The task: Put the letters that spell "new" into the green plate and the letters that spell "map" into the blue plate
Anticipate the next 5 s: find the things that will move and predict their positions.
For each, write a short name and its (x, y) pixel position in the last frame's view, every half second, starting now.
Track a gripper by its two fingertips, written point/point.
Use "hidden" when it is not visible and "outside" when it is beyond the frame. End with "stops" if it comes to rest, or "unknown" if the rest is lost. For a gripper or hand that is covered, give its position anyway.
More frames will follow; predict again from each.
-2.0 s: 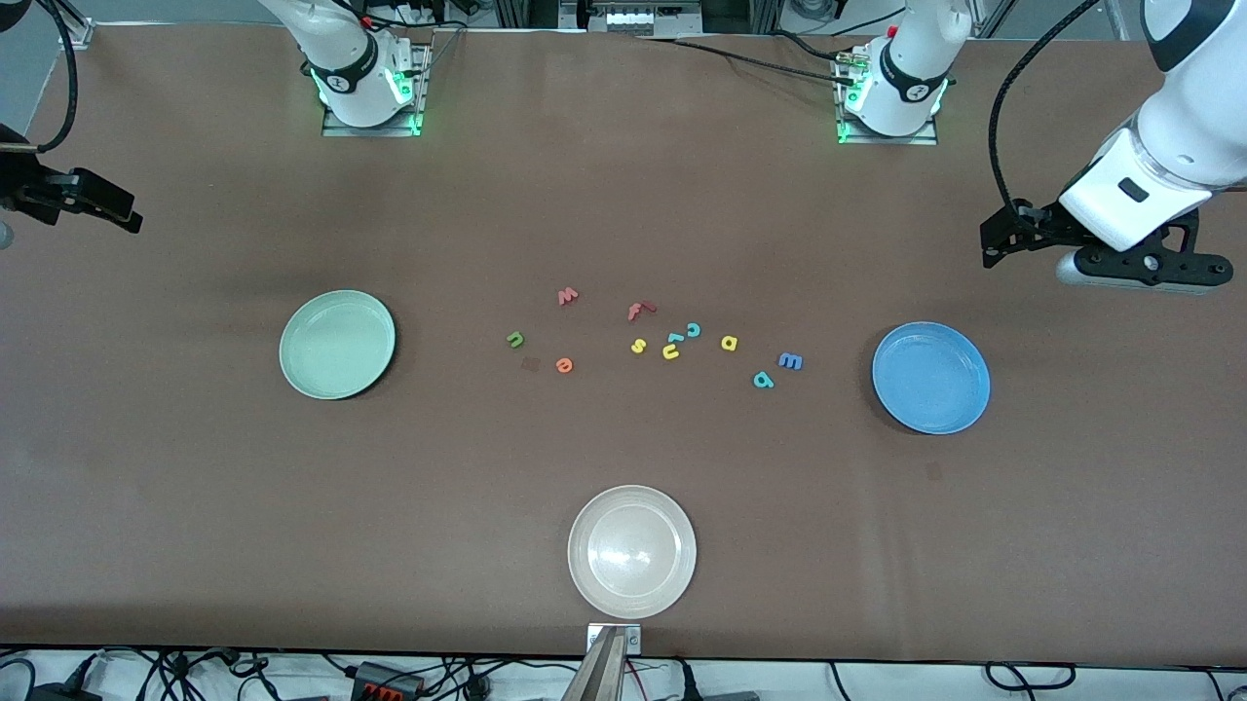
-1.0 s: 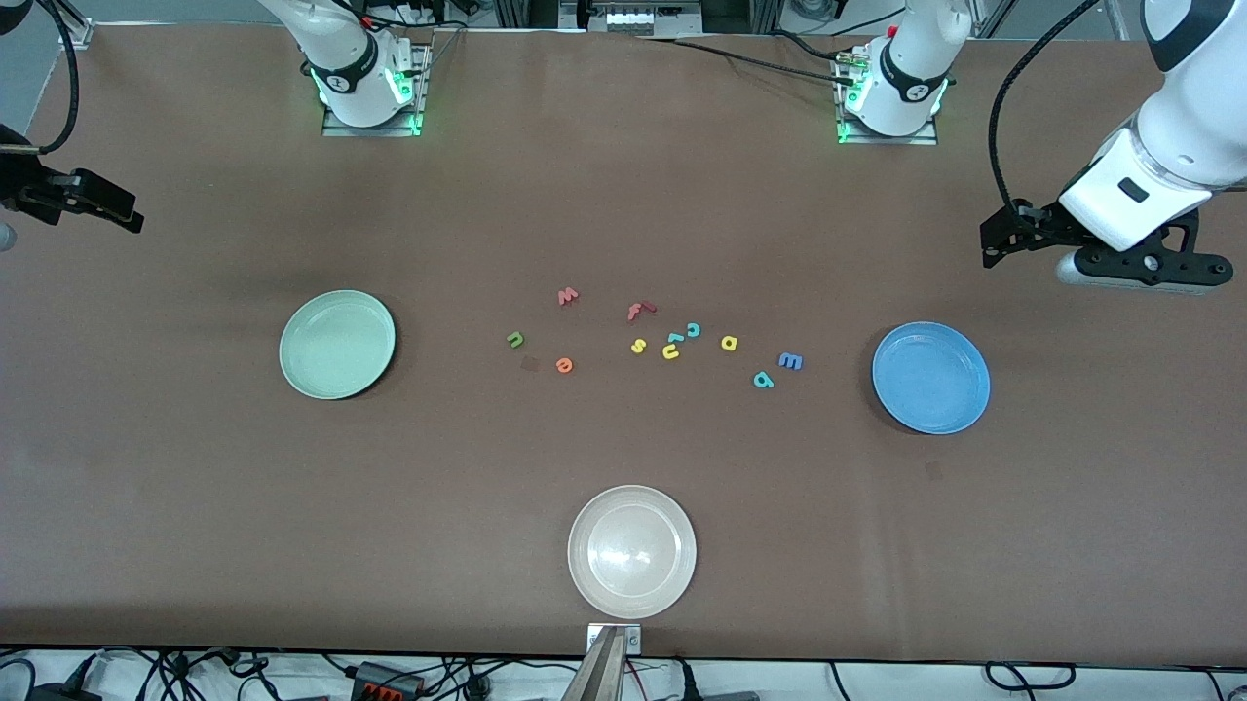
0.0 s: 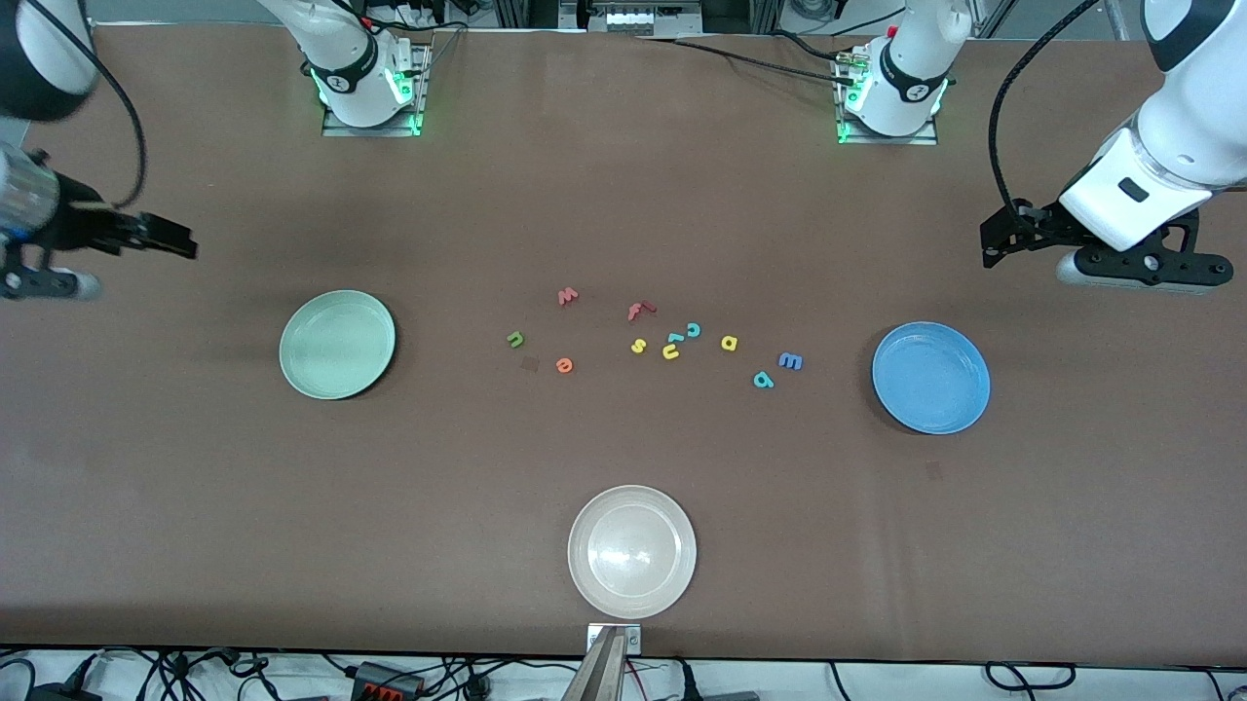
robot's left gripper: (986, 263)/(1065, 268) (986, 263)/(1066, 268) (986, 262)/(1065, 268) (986, 258)/(1064, 263) (985, 253)/(1063, 259) (934, 288)/(1003, 292) (817, 341)/(876, 327) (743, 332)/(798, 330) (714, 327)/(754, 336) (719, 331)/(747, 338) (717, 337)/(743, 343)
robot's right gripper: (124, 249)/(192, 252) (280, 313)/(340, 314) (396, 333)/(448, 349) (472, 340)/(508, 372) (500, 340)/(527, 376) (502, 342)/(525, 374) (496, 335)/(519, 369) (497, 331)/(520, 363) (500, 333)/(521, 362) (509, 342)/(521, 358) (510, 346)/(519, 356)

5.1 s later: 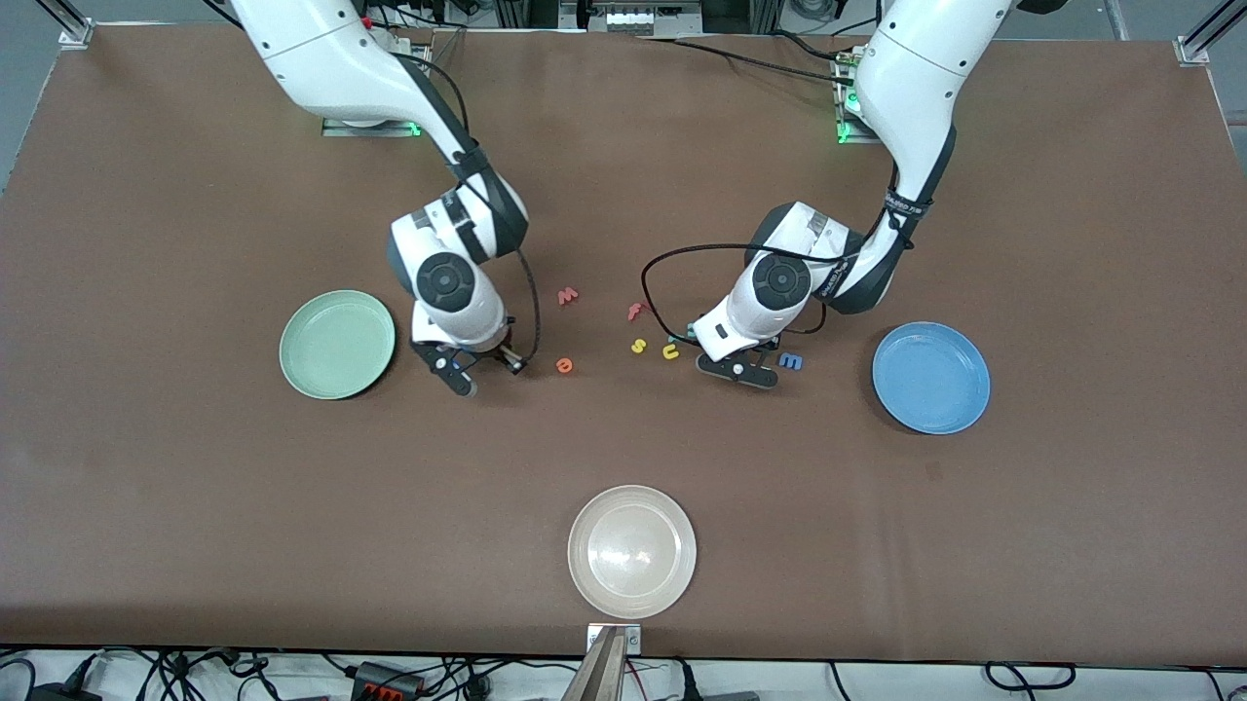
robot's left gripper: (722, 339)/(740, 343) (749, 334)/(763, 338) (855, 328)/(870, 335) (907, 338)/(922, 346) (899, 348)/(921, 362) (887, 311)/(933, 348) (815, 315)/(834, 368) (797, 330)/(798, 379) (800, 339)/(798, 371) (792, 343)/(790, 370) (801, 349)/(800, 363)
robot's right gripper: (497, 350)/(506, 359) (365, 349)/(378, 355) (341, 327)/(354, 332) (323, 327)/(355, 339) (412, 327)/(463, 330) (480, 309)/(526, 326) (530, 291)/(559, 327) (551, 285)/(573, 316) (558, 281)/(577, 308) (567, 293)/(574, 303) (555, 310)/(564, 319)

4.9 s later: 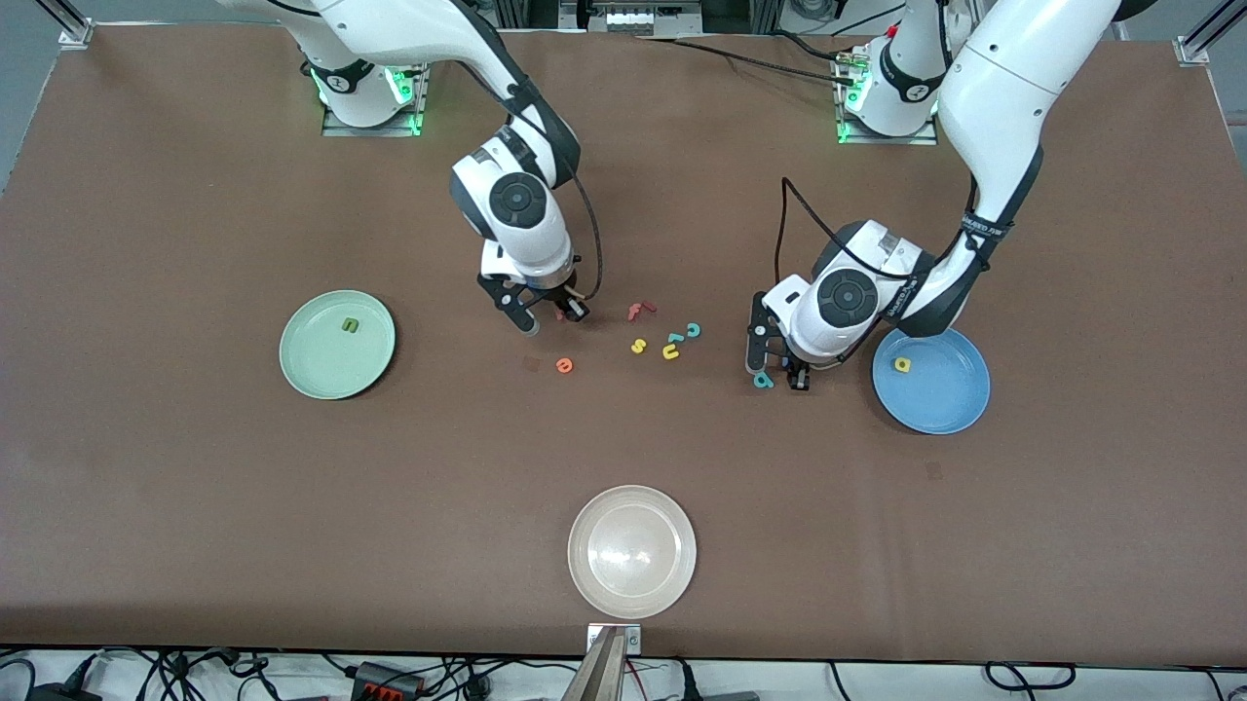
red letter w: (559, 312) hidden hidden hidden hidden hidden hidden (327, 345) stops
robot's left gripper: (795, 350)/(794, 364) (893, 355)/(896, 370) (940, 353)/(945, 368) (908, 343)/(932, 386) (822, 348)/(868, 376) (766, 360)/(819, 357) (734, 382)/(779, 369) (750, 386)/(778, 376) (755, 381)/(771, 376) (775, 377)/(790, 374) (877, 375)/(893, 375)
robot's right gripper: (560, 304)/(569, 314) (481, 346)/(494, 352) (369, 350)/(383, 353) (318, 322)/(333, 324) (320, 338)/(333, 340) (299, 364)/(342, 369) (406, 396)/(459, 386) (499, 395)/(536, 382) (534, 378)/(569, 366) (540, 374)/(572, 363) (549, 374)/(563, 369)

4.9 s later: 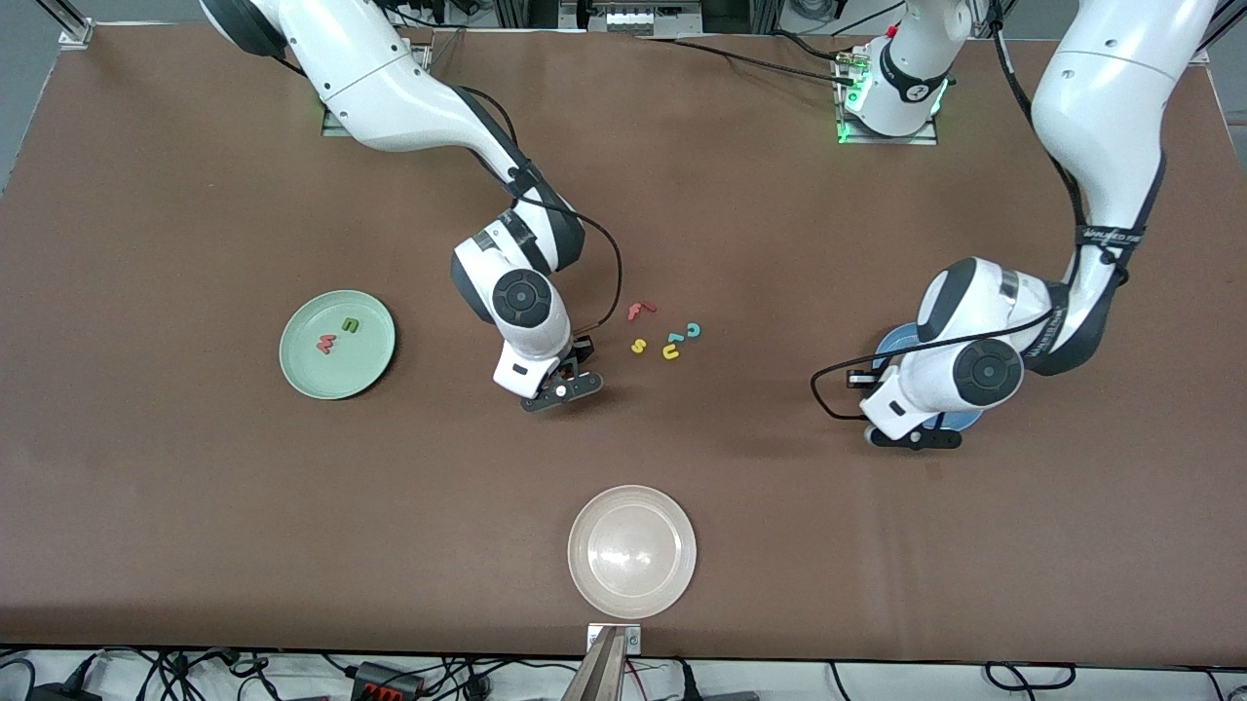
robot's left gripper: (866, 377)/(882, 378) (910, 369)/(932, 370) (903, 373)/(961, 379) (922, 332)/(992, 340) (1005, 294)/(1081, 308) (1035, 234)/(1115, 236) (1062, 208)/(1146, 212) (1042, 231)/(1121, 237) stops
robot's right gripper: (549, 373)/(565, 367) (485, 393)/(500, 390) (354, 354)/(370, 355) (340, 334)/(355, 336) (366, 335)/(382, 338) (329, 338)/(379, 347) (265, 337)/(327, 349) (189, 340)/(256, 356) (84, 321)/(159, 338) outside/(72, 303) (29, 278)/(106, 285)

